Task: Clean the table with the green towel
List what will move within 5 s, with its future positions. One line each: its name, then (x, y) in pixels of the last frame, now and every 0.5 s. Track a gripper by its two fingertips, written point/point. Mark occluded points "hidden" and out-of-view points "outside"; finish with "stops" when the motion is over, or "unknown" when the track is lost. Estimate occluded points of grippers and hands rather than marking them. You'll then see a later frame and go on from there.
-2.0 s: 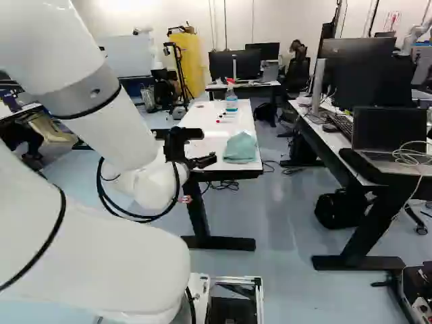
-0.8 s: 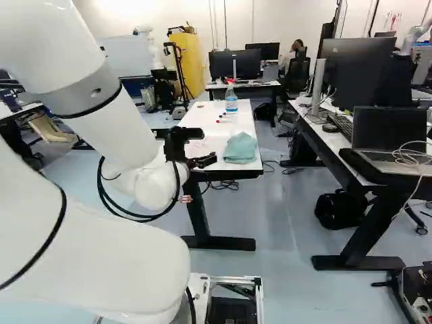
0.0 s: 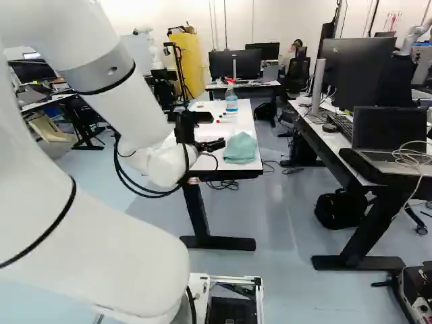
green towel: (240, 148) (240, 148) (240, 148) (240, 148) (240, 148) (240, 148) (240, 148) (240, 148) (241, 147) (240, 142) (237, 137)
black robot gripper: (193, 140)/(224, 142) (203, 138)/(232, 138) (213, 137)/(242, 138) (225, 136)/(252, 138) (229, 138)/(255, 141) (231, 140)/(256, 144) (234, 141)/(258, 147) (239, 143)/(253, 147) (243, 144)/(249, 146) (243, 139)/(247, 140) (239, 133)/(243, 134)

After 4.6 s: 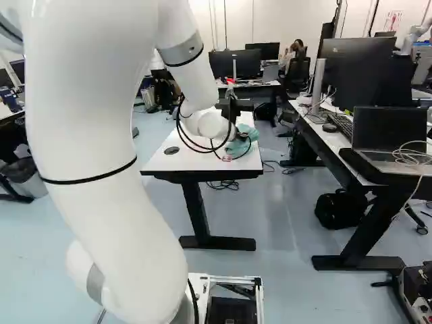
green towel: (240, 140) (236, 136) (231, 131) (224, 127) (220, 123) (219, 125) (218, 128) (217, 131) (217, 133) stops
black robot gripper: (243, 137)/(247, 138) (237, 132)/(241, 134) (232, 127)/(236, 128) (225, 122)/(229, 123) (221, 117)/(225, 119) (220, 119)/(224, 120) (219, 123)/(223, 125) (219, 126)/(223, 128) (219, 128)/(223, 129) (218, 130)/(222, 131) (218, 132)/(222, 133)

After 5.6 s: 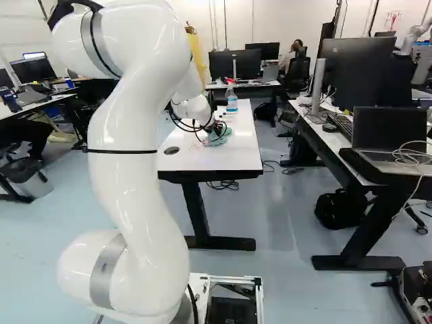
green towel: (217, 136) (214, 134) (206, 134) (199, 137) (194, 140) (194, 143) (199, 145) (206, 144) (212, 141) (209, 139) (202, 138)
black robot gripper: (218, 132)/(222, 133) (215, 130)/(219, 131) (206, 131)/(210, 131) (200, 133)/(204, 133) (195, 136)/(199, 136) (195, 139)/(199, 140) (201, 142)/(205, 142) (209, 140)/(213, 141) (215, 137)/(219, 138) (211, 135)/(215, 136) (204, 133)/(208, 134)

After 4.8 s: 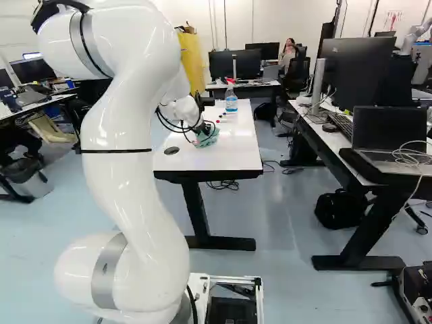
green towel: (206, 138) (197, 138) (191, 140) (190, 144) (196, 144) (202, 145) (205, 143) (203, 140) (200, 138) (196, 139) (194, 139)
black robot gripper: (207, 134)/(211, 134) (198, 133)/(203, 134) (192, 136)/(196, 136) (190, 140)/(194, 140) (197, 140)/(201, 141) (204, 141)/(208, 142) (207, 139)/(211, 139) (205, 135)/(209, 136) (201, 133)/(205, 133) (198, 133)/(202, 133) (195, 133)/(199, 132)

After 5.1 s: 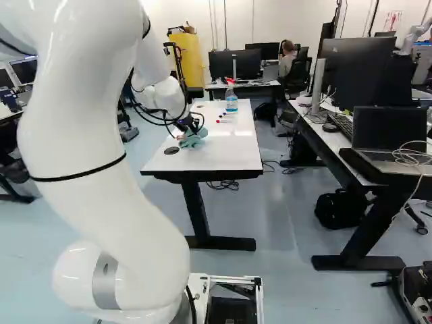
green towel: (193, 138) (190, 143) (189, 149) (188, 152) (191, 151) (199, 144) (207, 138) (209, 135) (209, 137) (209, 141) (209, 145)
black robot gripper: (194, 133)/(198, 132) (192, 138)/(196, 137) (190, 143)/(194, 143) (189, 146)/(193, 145) (192, 145)/(196, 144) (201, 139)/(205, 138) (208, 133)/(212, 133) (211, 131)/(215, 130) (211, 133)/(215, 133) (211, 137)/(215, 138) (210, 140)/(214, 141)

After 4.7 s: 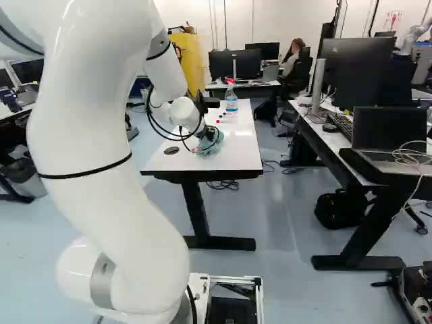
green towel: (209, 143) (209, 146) (209, 149) (209, 149) (207, 149) (202, 148) (193, 148) (187, 151) (190, 153) (199, 153) (209, 152)
black robot gripper: (211, 138)/(215, 139) (210, 141)/(214, 142) (210, 144)/(214, 144) (209, 145)/(213, 145) (208, 145)/(212, 145) (202, 144)/(206, 144) (193, 144)/(197, 144) (187, 146)/(191, 146) (192, 148)/(196, 148) (202, 150)/(206, 150) (211, 148)/(215, 148)

